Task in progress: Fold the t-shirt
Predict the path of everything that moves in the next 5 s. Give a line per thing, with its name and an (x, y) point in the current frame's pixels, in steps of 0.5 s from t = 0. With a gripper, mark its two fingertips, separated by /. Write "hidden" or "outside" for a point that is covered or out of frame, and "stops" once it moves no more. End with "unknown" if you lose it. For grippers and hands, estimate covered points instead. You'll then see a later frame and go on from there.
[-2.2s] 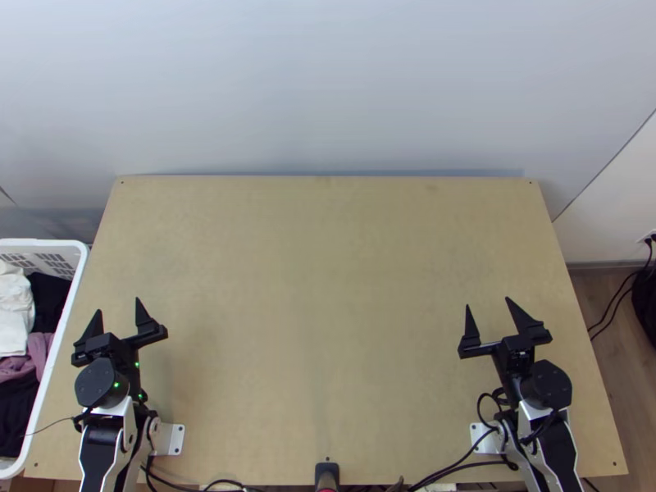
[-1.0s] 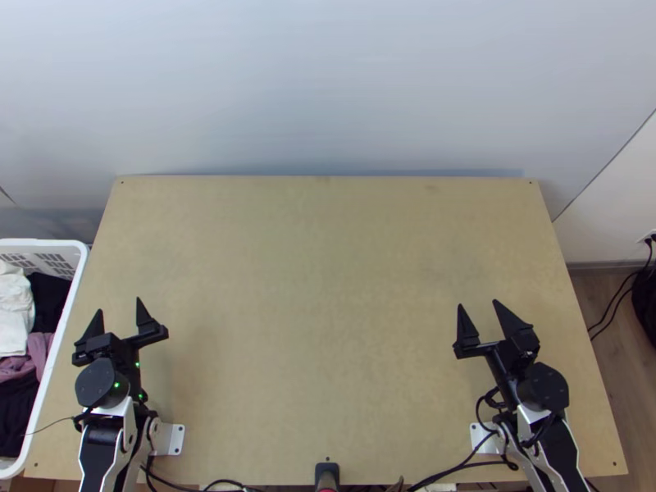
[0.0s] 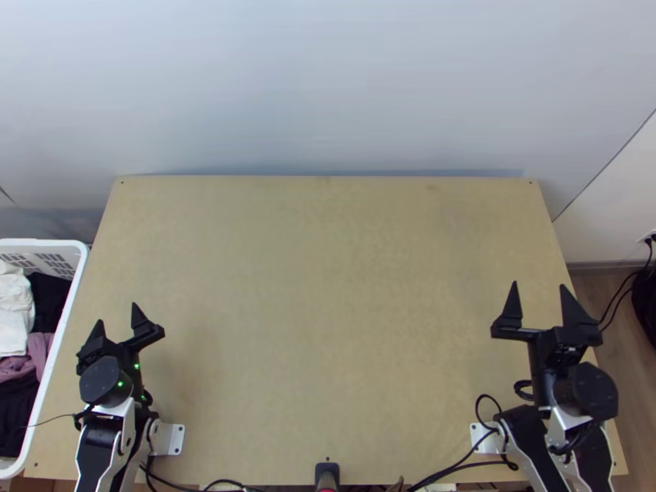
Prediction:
white printed t-shirt: (12, 307) (12, 307) (12, 307) (12, 307) (12, 307) (12, 305) (10, 292) (54, 272) (169, 270) (265, 284) (297, 299)
robot's left gripper: (103, 320)/(138, 302) (65, 317)/(102, 295) (10, 314)/(43, 281) outside outside outside outside (48, 184)/(48, 184) (272, 210)/(272, 210) (427, 296)/(427, 296) (407, 295)/(441, 313)
robot's right gripper: (512, 280)/(563, 284) (522, 266)/(573, 274) (526, 261)/(576, 271) (529, 259)/(579, 271) (528, 253)/(579, 265) (533, 253)/(585, 265) (535, 249)/(587, 262) (536, 251)/(588, 263) (549, 246)/(604, 262) (563, 258)/(617, 277) (545, 265)/(596, 281)

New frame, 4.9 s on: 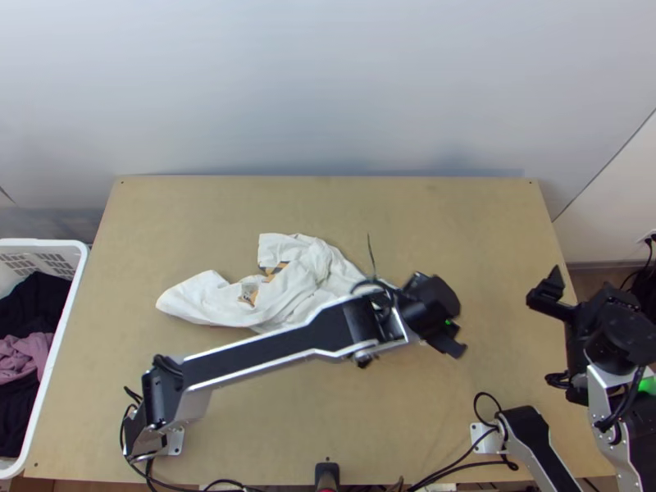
white printed t-shirt: (292, 297) (307, 303) (311, 305) (311, 305) (311, 305) (311, 305) (311, 304) (309, 302) stops
robot's left gripper: (426, 304)/(452, 320) (360, 266)/(400, 282) (281, 279)/(316, 294) (216, 300)/(248, 318) (150, 295)/(183, 303) (160, 308)/(173, 310) (176, 292)/(176, 292) (178, 240)/(178, 240) (191, 214)/(191, 214) (203, 207)/(203, 207) (205, 208)/(205, 208)
robot's right gripper: (553, 262)/(605, 280) (516, 272)/(564, 283) (481, 296)/(524, 300) (467, 300)/(509, 301) (463, 300)/(505, 301) (464, 299)/(505, 300) (456, 311)/(497, 308) (432, 341)/(466, 332) (406, 364)/(437, 349) (396, 374)/(423, 356) (391, 373)/(411, 357)

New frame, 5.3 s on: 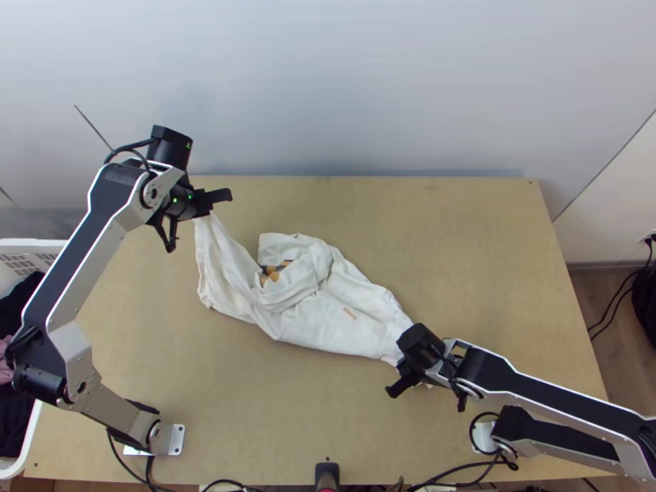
white printed t-shirt: (306, 298) (297, 259) (287, 220) (292, 208) (320, 234) (339, 244) (344, 246) (344, 246) (344, 246) (344, 245) (348, 242)
robot's left gripper: (201, 209)/(201, 209) (180, 196)/(180, 196) (143, 137)/(143, 137) (77, 68)/(77, 68) (126, 117)/(126, 117) (193, 149)/(197, 147) (228, 197)/(258, 183) (271, 277)/(305, 281) (274, 301)/(306, 309) (278, 300)/(305, 307) (283, 296)/(302, 300)
robot's right gripper: (397, 363)/(399, 361) (406, 330)/(406, 330) (428, 253)/(428, 253) (475, 156)/(475, 156) (488, 175)/(488, 175) (466, 212)/(466, 212) (462, 212)/(462, 212) stops

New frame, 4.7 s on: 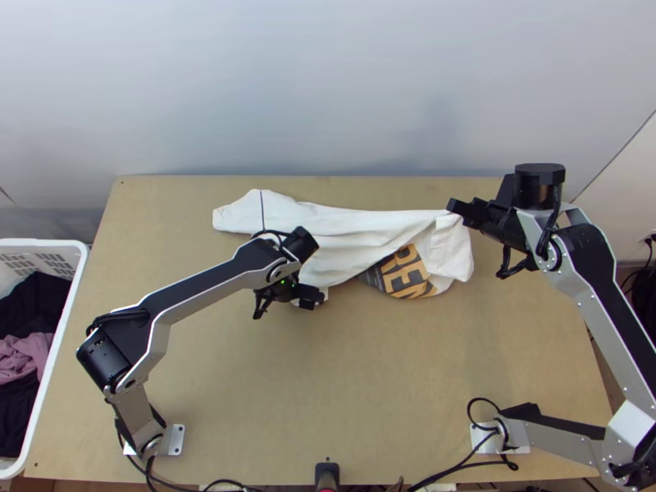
white printed t-shirt: (344, 245) (350, 240) (357, 235) (346, 208) (327, 180) (335, 223) (344, 255) (331, 247) (330, 245) (328, 252) (327, 255)
robot's left gripper: (280, 299)/(306, 305) (289, 293)/(295, 294) (271, 238)/(271, 238) (183, 126)/(183, 126) (73, 81)/(73, 81) (22, 141)/(22, 141) (90, 173)/(90, 173) (167, 143)/(167, 143) (199, 147)/(199, 147) (209, 154)/(209, 154) (203, 164)/(232, 151)
robot's right gripper: (462, 207)/(462, 207) (461, 206)/(461, 206) (468, 194)/(468, 194) (500, 144)/(500, 144) (568, 103)/(568, 103) (634, 132)/(634, 132) (588, 180)/(588, 180) (500, 176)/(500, 176) (469, 162)/(469, 162) (451, 168)/(452, 168) (442, 152)/(467, 174)

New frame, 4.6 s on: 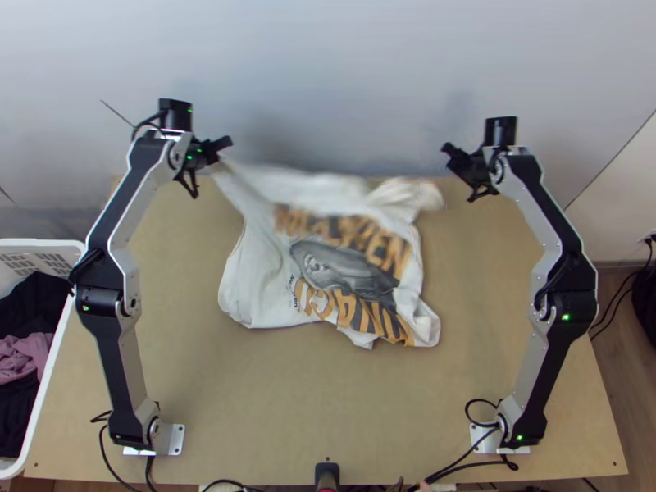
robot's left gripper: (207, 156)/(211, 154) (201, 165)/(232, 151) (205, 219)/(241, 213) (217, 292)/(252, 296) (221, 316)/(252, 322) (232, 312)/(252, 316) (235, 286)/(235, 286) (229, 289)/(231, 289) (227, 307)/(247, 311) (236, 318)/(250, 321) (236, 307)/(236, 307)
robot's right gripper: (448, 163)/(457, 171) (442, 151)/(467, 174) (454, 165)/(484, 187) (455, 204)/(490, 221) (452, 232)/(489, 246) (442, 256)/(480, 265) (426, 272)/(464, 277) (417, 275)/(456, 278) (417, 275)/(455, 279) (416, 279)/(454, 282) (403, 292)/(441, 289)

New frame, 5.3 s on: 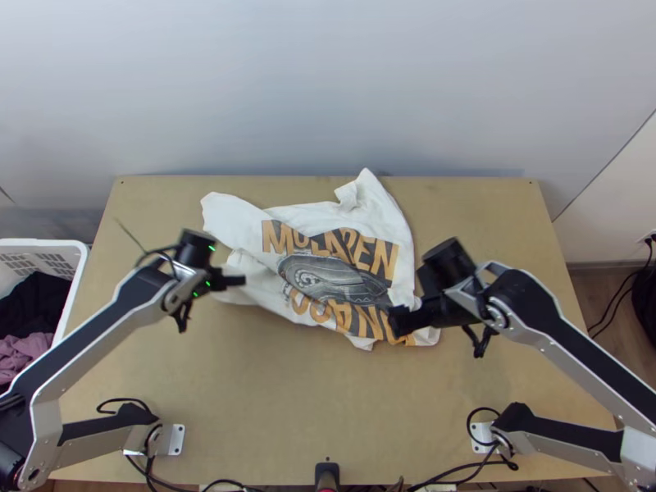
robot's left gripper: (217, 277)/(217, 277) (193, 243)/(193, 243) (196, 220)/(196, 220) (198, 220)/(198, 220) (200, 223)/(200, 223) (202, 225)/(202, 225) (203, 233)/(203, 233) (217, 252)/(217, 252) (214, 277)/(228, 274) (213, 296)/(240, 291) (221, 288)/(247, 284)
robot's right gripper: (386, 320)/(422, 310) (358, 358)/(390, 341) (332, 354)/(363, 338) (334, 342)/(364, 327) (339, 340)/(361, 328) (350, 329)/(351, 328) (362, 305)/(363, 305) (380, 278)/(381, 278) (386, 289)/(387, 289) (388, 295)/(389, 295) (389, 301)/(390, 300)

